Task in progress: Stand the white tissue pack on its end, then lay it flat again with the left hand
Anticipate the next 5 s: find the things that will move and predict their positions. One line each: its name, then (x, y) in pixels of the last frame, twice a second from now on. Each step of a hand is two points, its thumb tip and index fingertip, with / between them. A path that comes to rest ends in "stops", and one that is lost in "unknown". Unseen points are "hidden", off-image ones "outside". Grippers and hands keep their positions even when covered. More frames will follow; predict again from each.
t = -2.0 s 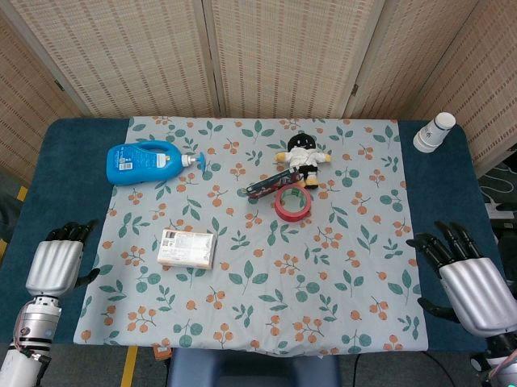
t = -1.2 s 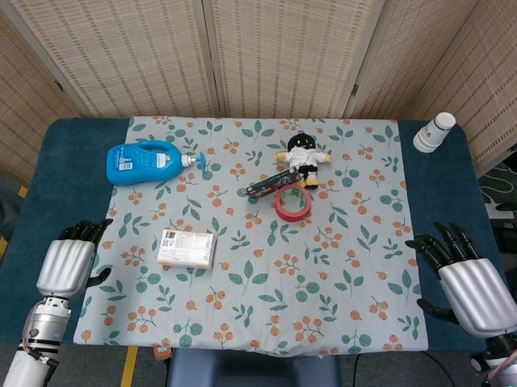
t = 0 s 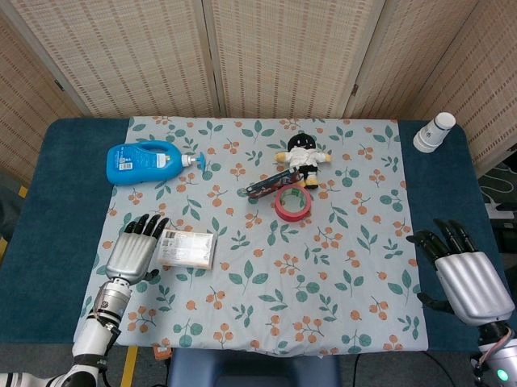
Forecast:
white tissue pack: (187, 249) (187, 249) (187, 249) (187, 249) (187, 249) (187, 249) (190, 244) (205, 228) (205, 220) stops
left robot hand: (158, 271)/(168, 218) (188, 275)/(196, 223) (198, 276)/(208, 226) (204, 275)/(217, 228) (205, 271)/(217, 228) (205, 270)/(218, 229) (208, 264)/(219, 227) (221, 248)/(228, 210) (218, 238)/(216, 199) (214, 233)/(204, 196) (209, 229)/(196, 195)
right robot hand: (418, 294)/(406, 238) (418, 293)/(406, 237) (418, 292)/(407, 236) (420, 291)/(411, 234) stops

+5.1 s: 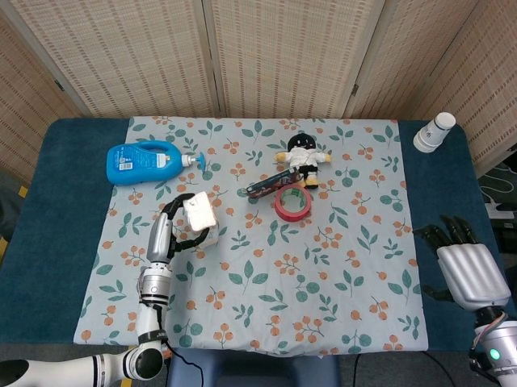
white tissue pack: (202, 219) (199, 223) (198, 229) stops
left robot hand: (208, 228)/(195, 195) (205, 231)/(190, 199) (203, 237)/(187, 203) (208, 244)/(187, 201) (207, 247)/(184, 198) (192, 250)/(168, 197) (189, 247)/(177, 188) (195, 253)/(193, 194) (202, 258)/(202, 201) (207, 254)/(207, 198) (211, 252)/(210, 197)

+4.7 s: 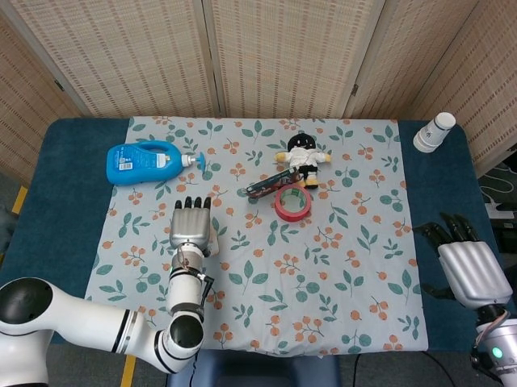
white tissue pack: (200, 232) (201, 231) (201, 232) (200, 232) (212, 226) (227, 219) (235, 218) (223, 222) (210, 221) (207, 231) (204, 238)
left robot hand: (209, 253)/(208, 198) (212, 251)/(211, 197) (208, 250)/(205, 197) (205, 248)/(203, 202) (215, 241)/(212, 198) (222, 234)/(218, 192) (222, 232)/(216, 194) (208, 238)/(201, 202) (197, 241)/(187, 206) (195, 250)/(185, 216) (193, 256)/(184, 223)
right robot hand: (420, 285)/(412, 229) (422, 284)/(413, 227) (422, 284)/(414, 228) (422, 285)/(414, 228) (422, 285)/(413, 229) (421, 285)/(411, 230) (419, 286)/(409, 231) (417, 287)/(407, 233) (416, 288)/(406, 235) stops

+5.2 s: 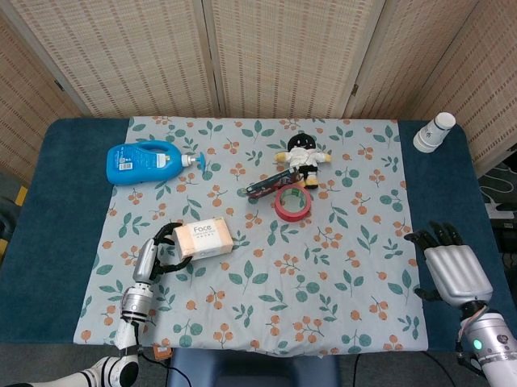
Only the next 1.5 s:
left robot hand: (191, 257)/(183, 224) (190, 261)/(180, 227) (191, 266)/(175, 220) (165, 253)/(147, 200)

